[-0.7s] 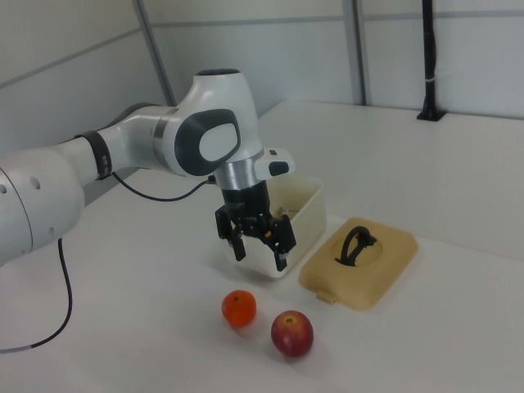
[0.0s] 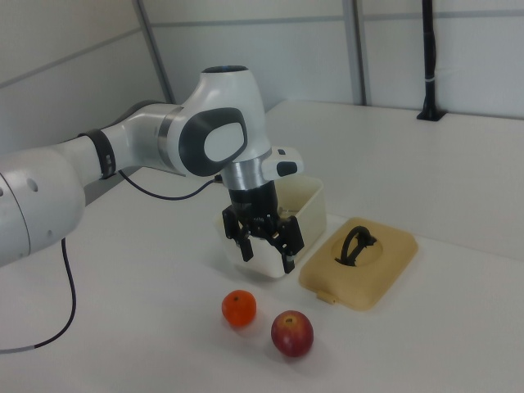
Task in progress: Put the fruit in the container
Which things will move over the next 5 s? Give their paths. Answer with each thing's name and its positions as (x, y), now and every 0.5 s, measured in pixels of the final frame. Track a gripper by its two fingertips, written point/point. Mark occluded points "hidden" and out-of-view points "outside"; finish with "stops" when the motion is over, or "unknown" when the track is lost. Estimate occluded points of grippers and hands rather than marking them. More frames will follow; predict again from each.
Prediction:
red apple: (292, 333) (292, 333) (292, 333) (292, 334) (295, 320) (289, 277) (265, 207) (263, 212) (264, 230) (265, 240) (265, 240)
gripper: (289, 270)/(251, 259) (285, 283)/(247, 273) (294, 312)/(257, 301) (306, 329)/(269, 321) (308, 334)/(275, 327) (314, 273)/(282, 265) (282, 206)/(253, 197) (271, 216)/(244, 207) (269, 211)/(238, 203) (240, 252)/(204, 246) (253, 303)/(217, 298)

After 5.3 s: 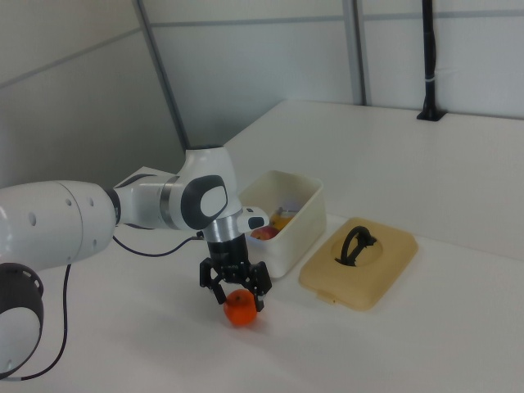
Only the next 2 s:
orange: (241, 307) (240, 305) (240, 303) (239, 263) (249, 212)
gripper: (260, 309)/(225, 305) (258, 309)/(224, 307) (256, 312)/(224, 311) (260, 279)/(231, 277) (269, 199)/(241, 194)

